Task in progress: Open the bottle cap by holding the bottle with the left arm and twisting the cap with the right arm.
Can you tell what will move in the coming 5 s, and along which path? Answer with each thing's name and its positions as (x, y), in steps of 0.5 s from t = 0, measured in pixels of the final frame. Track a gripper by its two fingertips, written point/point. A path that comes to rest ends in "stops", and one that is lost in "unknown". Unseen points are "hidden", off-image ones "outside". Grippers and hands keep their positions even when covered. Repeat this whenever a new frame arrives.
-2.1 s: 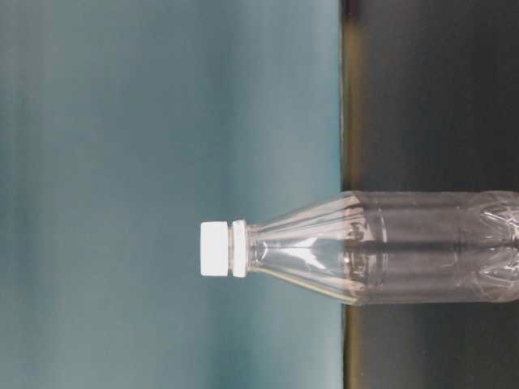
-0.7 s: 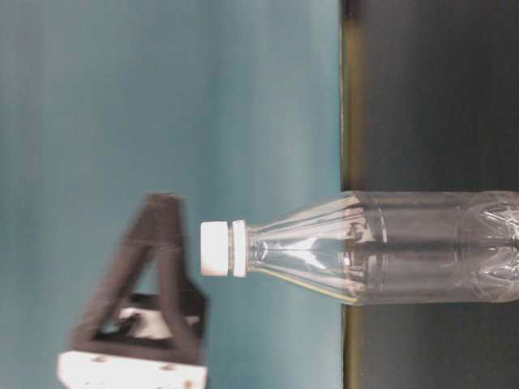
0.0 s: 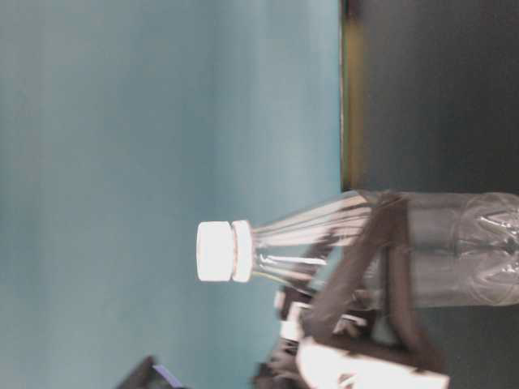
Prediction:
clear plastic bottle: (386, 250) (386, 255) (385, 252) (385, 249) (385, 244) (385, 242) (385, 242) (385, 241) (385, 239) (385, 236) (384, 235)
white bottle cap: (214, 251) (213, 254) (213, 250) (215, 249) (215, 244) (215, 242) (215, 240) (215, 238) (215, 235) (213, 230) (212, 227)
left gripper: outside outside outside (110, 112)/(68, 134) (129, 193)/(97, 252) (179, 206)/(159, 285) (199, 208)/(188, 276) (211, 212)/(208, 262) (220, 219)/(224, 245) (216, 235)/(226, 218) (214, 241)/(227, 206)
right gripper: (394, 193)/(334, 232) (482, 205)/(410, 239) (497, 202)/(425, 236) (502, 196)/(430, 232) (502, 191)/(431, 228) (502, 190)/(431, 226) (502, 189)/(431, 225) (503, 188)/(431, 224) (503, 187)/(432, 223) (505, 186)/(433, 220) (506, 186)/(433, 219)

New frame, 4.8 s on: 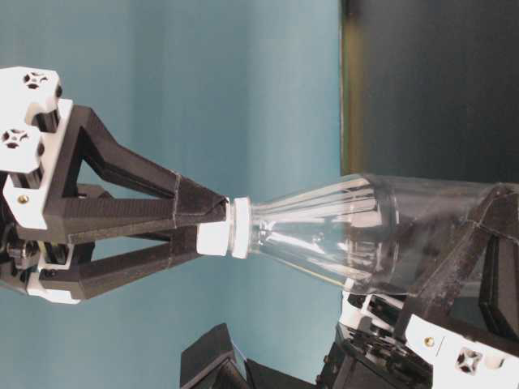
left gripper: (214, 241)/(227, 206) (214, 246)/(228, 206) (205, 257)/(218, 210) (161, 206)/(155, 235) (150, 177)/(129, 267) (223, 170)/(211, 260) (237, 188)/(226, 272) (233, 191)/(224, 264) (229, 195)/(222, 255) (223, 209)/(224, 240) (218, 229)/(227, 224)

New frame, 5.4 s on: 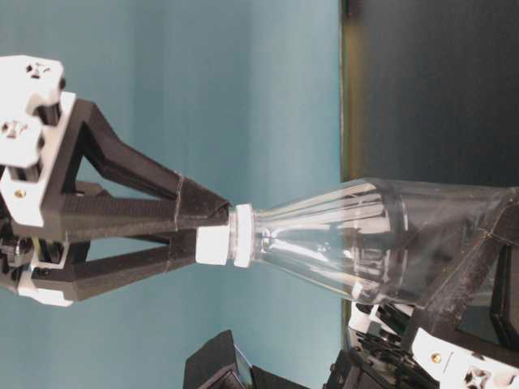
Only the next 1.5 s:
left gripper: (214, 247)/(230, 211) (211, 240)/(236, 198) (202, 234)/(231, 190) (171, 238)/(197, 193)

